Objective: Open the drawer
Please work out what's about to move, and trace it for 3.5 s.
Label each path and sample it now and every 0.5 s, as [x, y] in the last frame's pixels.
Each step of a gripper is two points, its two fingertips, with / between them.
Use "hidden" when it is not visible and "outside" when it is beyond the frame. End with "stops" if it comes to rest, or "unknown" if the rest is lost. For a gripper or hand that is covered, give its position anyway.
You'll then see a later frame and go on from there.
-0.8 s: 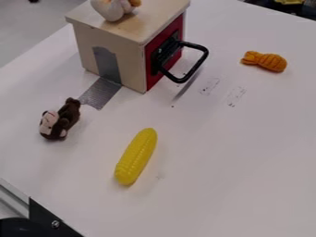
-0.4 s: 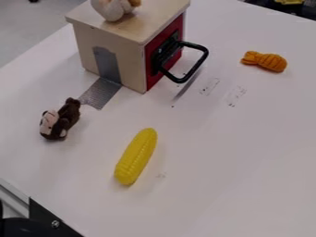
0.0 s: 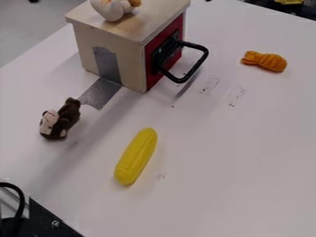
red-fronted wooden drawer: [143, 45] [143, 45] [143, 45] [143, 45] [143, 45] [165, 51] [185, 57] [222, 55]
black robot gripper: outside outside outside [176, 76]/[204, 95] [180, 82]/[195, 90] [212, 82]/[221, 86] [235, 89]/[244, 93] [263, 98]/[272, 104]

